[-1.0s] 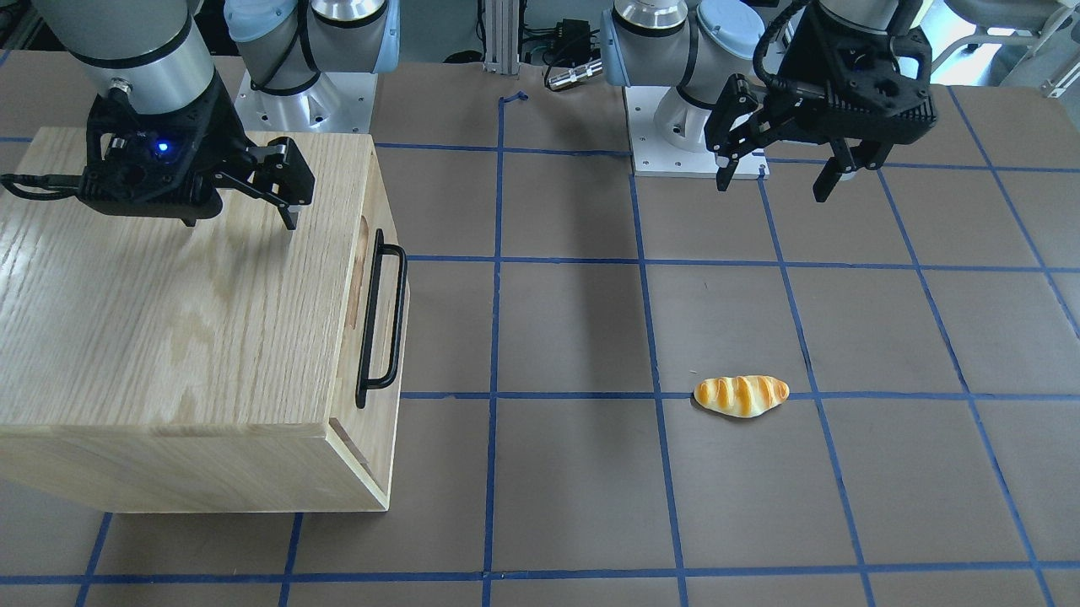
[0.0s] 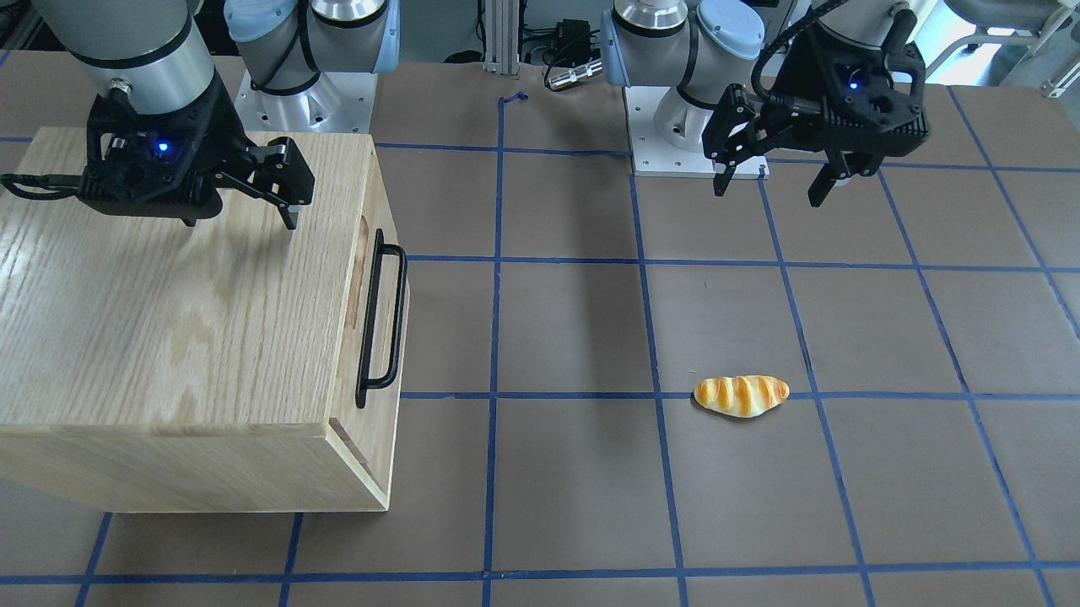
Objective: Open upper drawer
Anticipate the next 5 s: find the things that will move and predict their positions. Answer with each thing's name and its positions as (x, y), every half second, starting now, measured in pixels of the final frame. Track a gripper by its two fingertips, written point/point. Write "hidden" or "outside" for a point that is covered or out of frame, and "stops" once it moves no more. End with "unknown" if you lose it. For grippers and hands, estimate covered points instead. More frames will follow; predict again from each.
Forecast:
wooden upper drawer with black handle: (251, 312) (251, 312) (251, 312) (251, 312) (251, 312) (251, 312) (251, 312) (251, 312) (253, 312) (256, 312) (279, 312)
robot's left gripper: (808, 199)/(721, 191) (806, 205)/(719, 199) (779, 229)/(696, 227) (651, 291)/(572, 285) (524, 316)/(447, 305) (489, 321)/(413, 311) (473, 320)/(398, 309) (469, 322)/(395, 311) (462, 329)/(388, 317) (467, 330)/(395, 317) (487, 335)/(415, 322)

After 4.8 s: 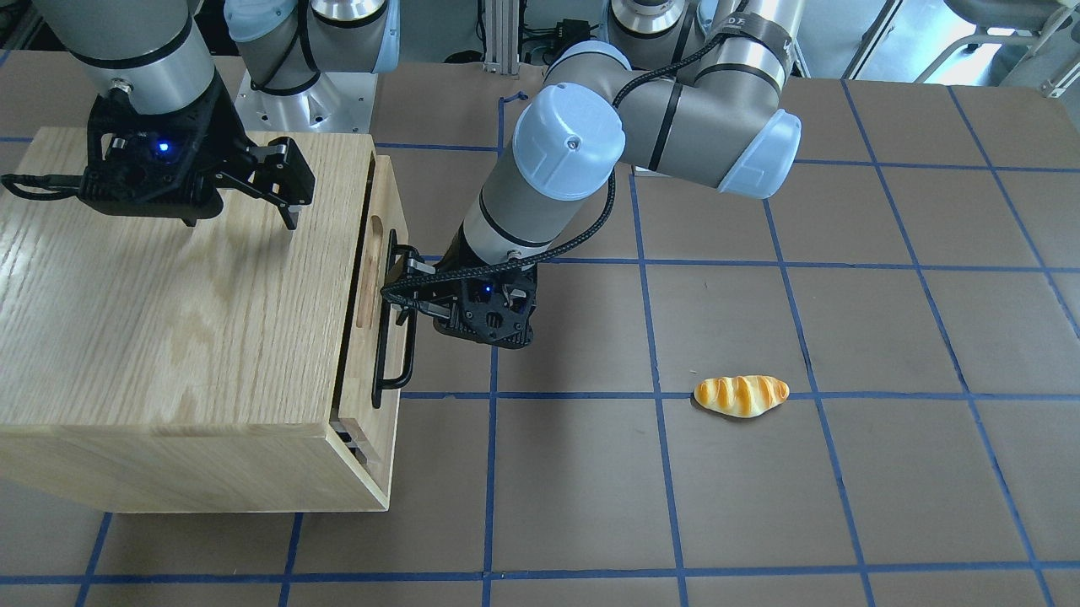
wooden upper drawer with black handle: (267, 312) (291, 312) (315, 312) (349, 312) (384, 312) (411, 312) (439, 312) (452, 312) (464, 312) stops
robot's left gripper: (477, 333)/(405, 320) (500, 339)/(428, 327) (530, 345)/(458, 334) (560, 348)/(488, 337) (598, 344)/(527, 333) (627, 341)/(557, 331) (651, 336)/(581, 328) (681, 330)/(612, 322) (728, 271)/(651, 263) (791, 197)/(702, 192) (798, 189)/(708, 185)

